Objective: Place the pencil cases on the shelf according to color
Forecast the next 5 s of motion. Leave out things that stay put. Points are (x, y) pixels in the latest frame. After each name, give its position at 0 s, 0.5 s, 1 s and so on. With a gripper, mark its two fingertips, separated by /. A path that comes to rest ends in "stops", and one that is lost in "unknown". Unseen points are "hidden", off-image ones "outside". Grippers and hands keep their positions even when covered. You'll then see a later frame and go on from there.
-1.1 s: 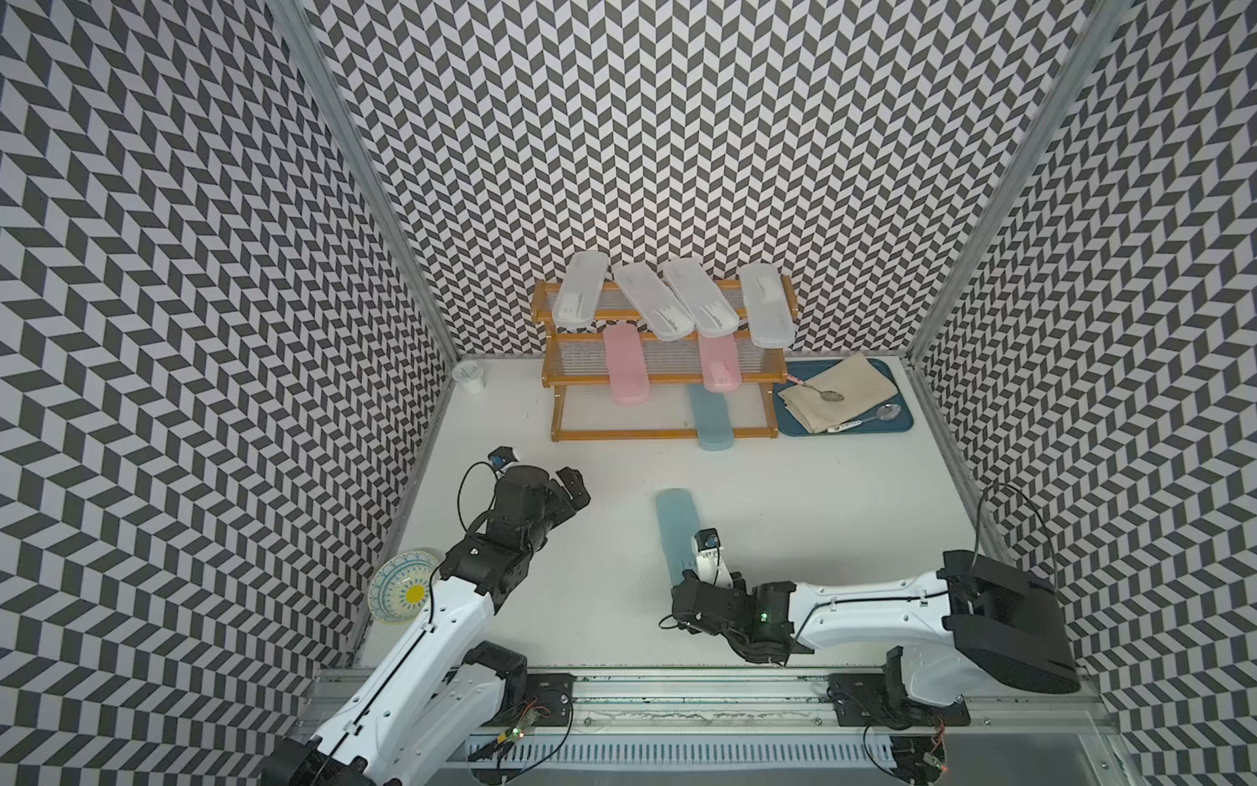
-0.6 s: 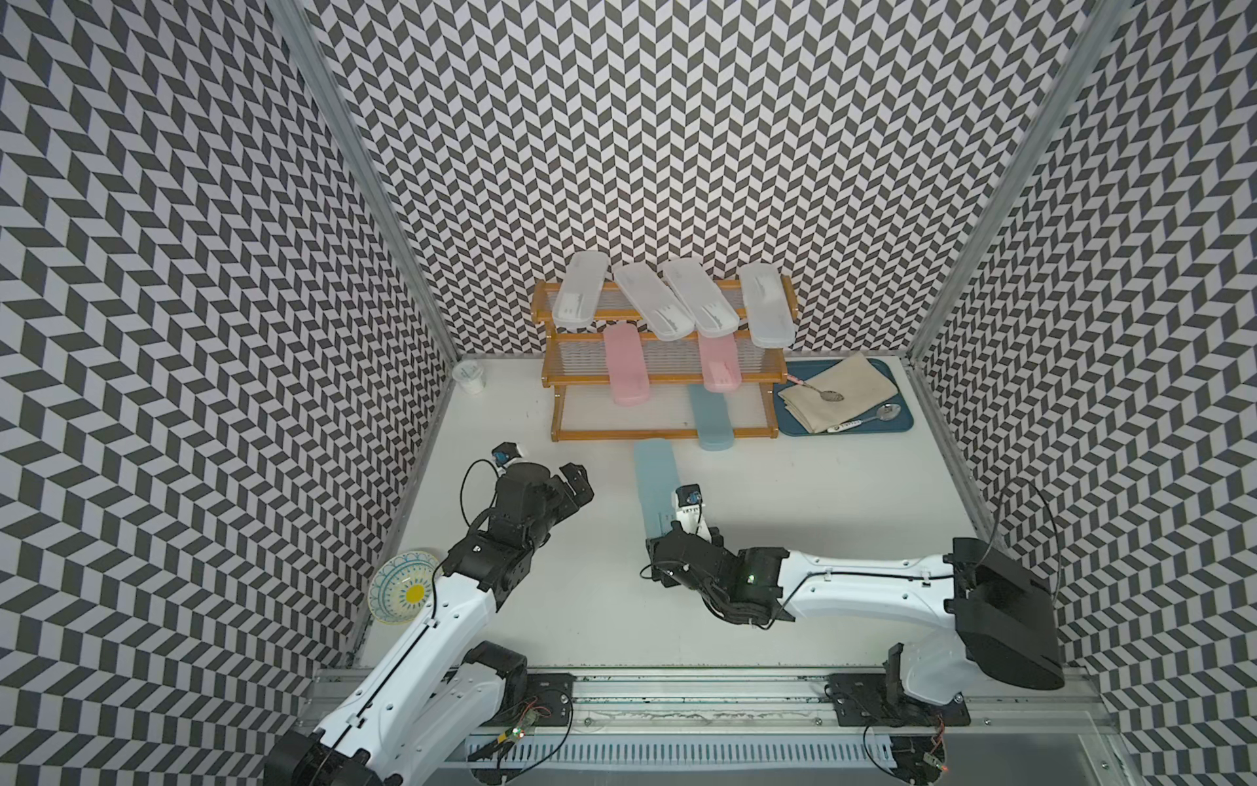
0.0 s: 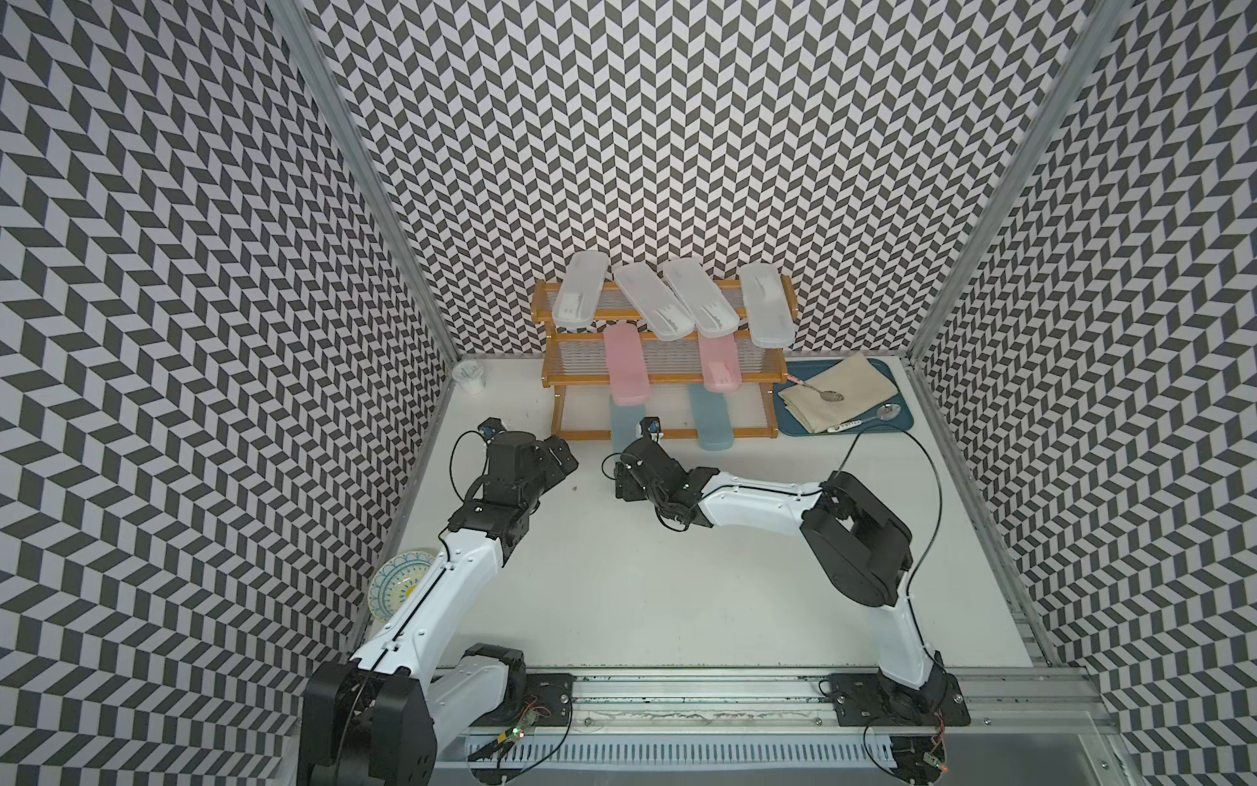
robot's left gripper: (524, 472)/(563, 443) (517, 472)/(556, 443) (525, 466)/(564, 439) (514, 457)/(554, 430) (517, 464)/(557, 437) (517, 467)/(558, 440) (534, 455)/(581, 441) (500, 476)/(547, 457) (490, 457)/(540, 445) (496, 454)/(545, 448) (503, 451)/(552, 447)
robot's right gripper: (617, 470)/(650, 467) (607, 451)/(639, 451) (603, 450)/(646, 452) (622, 468)/(660, 471) (610, 455)/(633, 458) (604, 462)/(641, 465) (703, 462)/(750, 465) (821, 440)/(873, 455) (842, 434)/(893, 448) (837, 444)/(888, 452) (833, 442)/(884, 448)

